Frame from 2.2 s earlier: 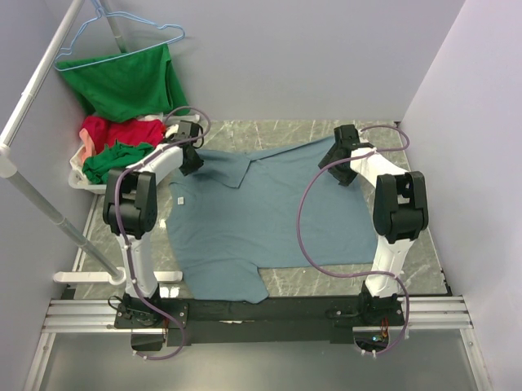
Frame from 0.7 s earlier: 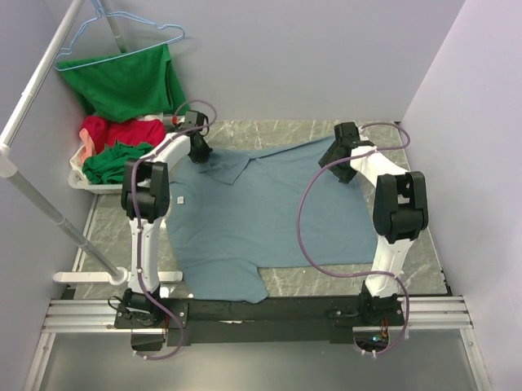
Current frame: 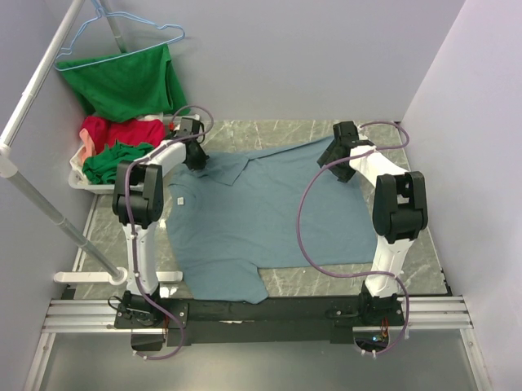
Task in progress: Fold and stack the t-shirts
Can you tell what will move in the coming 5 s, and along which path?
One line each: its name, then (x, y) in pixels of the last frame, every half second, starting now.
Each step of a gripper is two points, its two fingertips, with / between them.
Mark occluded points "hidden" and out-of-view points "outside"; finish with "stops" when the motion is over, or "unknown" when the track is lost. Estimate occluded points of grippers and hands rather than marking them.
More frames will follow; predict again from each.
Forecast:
robot's left gripper: (203, 167)/(203, 167) (196, 161)/(196, 161) (191, 171)/(191, 171) (190, 183)/(193, 181) (184, 183)/(190, 179) (189, 194)/(195, 190) (191, 198)/(196, 195) (188, 191)/(194, 188) (191, 186)/(195, 184) (192, 183)/(192, 183) (186, 156)/(186, 156)
robot's right gripper: (323, 167)/(338, 179) (320, 168)/(336, 179) (319, 172)/(335, 182) (319, 172)/(334, 182) (318, 171)/(334, 182) (316, 172)/(331, 182) (316, 172)/(332, 183) (317, 172)/(332, 183) (316, 172)/(332, 183) (317, 173)/(333, 183) (329, 142)/(346, 153)

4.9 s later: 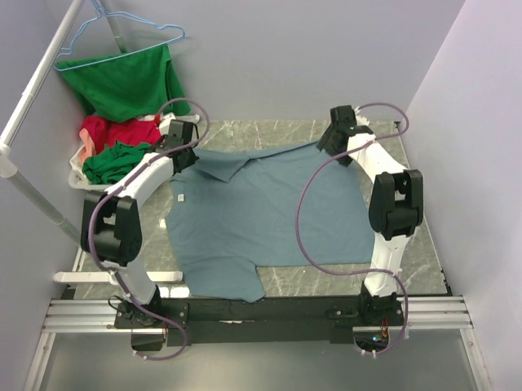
blue-gray t-shirt: (265, 213) (265, 213) (265, 213) (265, 213) (265, 213) (265, 214) (266, 215) (266, 215) (266, 217) (268, 215) (275, 200)
robot's left gripper: (187, 161)/(187, 161) (185, 155)/(185, 155) (185, 159)/(185, 159) (186, 161)/(186, 161) (186, 163)/(186, 163) (186, 168)/(186, 168) (183, 173)/(183, 173) (181, 178)/(181, 178) (180, 185)/(180, 185) (181, 162)/(181, 162) (185, 128)/(185, 128)
robot's right gripper: (324, 151)/(340, 162) (337, 134)/(352, 145) (332, 117)/(345, 128) (332, 131)/(343, 141) (332, 132)/(340, 142) (333, 134)/(340, 142) (336, 138)/(336, 138) (330, 133)/(336, 140) (330, 137)/(330, 137) (345, 131)/(345, 131) (368, 116)/(368, 116)

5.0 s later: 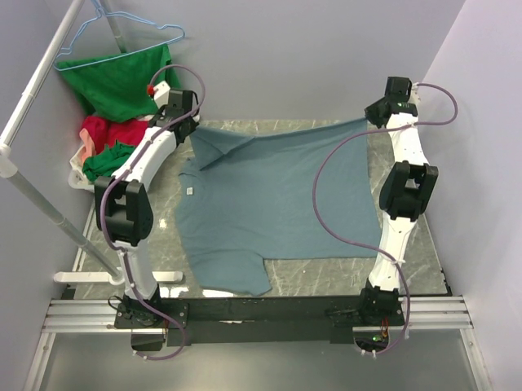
blue-gray t-shirt: (275, 200) (272, 201) (270, 202) (274, 204) (273, 202) (274, 204) (276, 200) (275, 204) (274, 214) stops
robot's left gripper: (185, 128)/(185, 128) (188, 109)/(188, 109) (189, 112)/(189, 112) (182, 123)/(182, 123) (180, 115)/(180, 115) (190, 124)/(190, 124) (192, 109)/(192, 109) (192, 112)/(192, 112) (192, 155)/(192, 155) (196, 177)/(196, 177) (201, 178)/(201, 178)
robot's right gripper: (368, 116)/(368, 116) (362, 138)/(362, 138) (364, 149)/(364, 149) (373, 135)/(373, 135) (373, 136)/(373, 136) (371, 140)/(371, 140) (378, 127)/(378, 127) (372, 143)/(372, 143) (376, 154)/(376, 154) (362, 183)/(366, 193) (323, 175)/(334, 185)

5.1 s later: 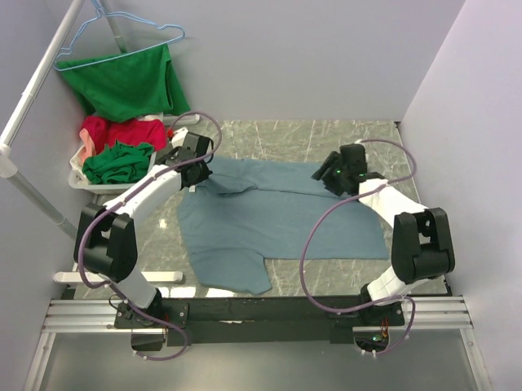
robot's left gripper: (202, 176)/(202, 176) (202, 158)/(202, 158) (208, 154)/(208, 154) (202, 146)/(202, 146) (208, 152)/(208, 152) (209, 157)/(209, 157) (208, 158)/(208, 158) (203, 158)/(203, 158) (206, 183)/(206, 183) (200, 212)/(200, 212) (194, 222)/(203, 217)
robot's right gripper: (314, 176)/(326, 185) (268, 185)/(280, 191) (233, 183)/(243, 187) (221, 181)/(232, 183) (221, 183)/(231, 184) (224, 178)/(230, 179) (234, 182)/(234, 182) (243, 185)/(243, 185) (253, 203)/(253, 203) (251, 215)/(251, 215) (258, 219)/(263, 219)

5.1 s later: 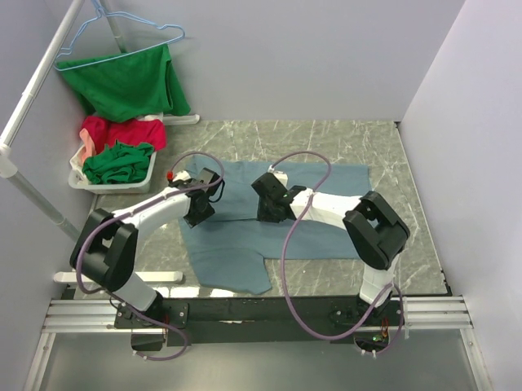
blue-gray t-shirt: (275, 216) (275, 216) (274, 213) (272, 209) (270, 202) (267, 194) stops
robot's left gripper: (195, 222)/(204, 216) (213, 182)/(223, 176) (206, 185)/(216, 179) (205, 172)/(216, 166) (206, 157)/(218, 150) (210, 146)/(221, 137) (209, 140)/(222, 133) (202, 155)/(218, 148) (190, 171)/(206, 163) (185, 197)/(201, 188) (179, 206)/(196, 196)
robot's right gripper: (260, 218)/(265, 218) (284, 195)/(291, 197) (313, 177)/(323, 182) (312, 169)/(321, 174) (318, 155)/(327, 160) (331, 151)/(339, 158) (333, 145)/(343, 151) (327, 175)/(337, 180) (332, 174)/(343, 178) (333, 163)/(344, 169) (344, 156)/(356, 164)

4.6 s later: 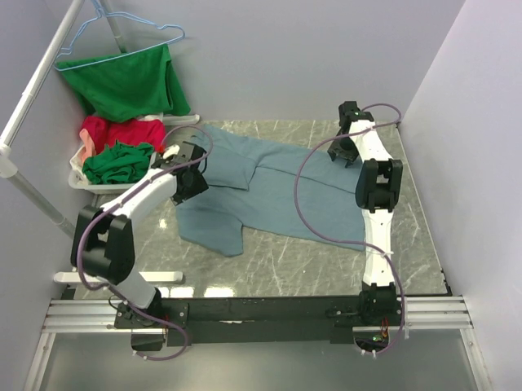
blue-gray t-shirt: (269, 191) (269, 191) (269, 191) (269, 191) (270, 191) (275, 189) (282, 188) stops
robot's left gripper: (183, 200)/(200, 191) (179, 207)/(196, 197) (181, 210)/(198, 201) (180, 215)/(197, 205) (179, 214)/(196, 205) (177, 213)/(194, 204) (179, 215)/(196, 206) (190, 234)/(202, 227) (200, 236)/(200, 236) (206, 209)/(206, 209) (225, 194)/(225, 194)
robot's right gripper: (335, 161)/(346, 167) (342, 153)/(356, 160) (313, 186)/(336, 193) (310, 198)/(331, 204) (310, 186)/(330, 192) (325, 182)/(345, 188) (331, 179)/(349, 185) (337, 154)/(355, 163) (332, 154)/(350, 163) (305, 190)/(325, 195) (302, 197)/(321, 203)

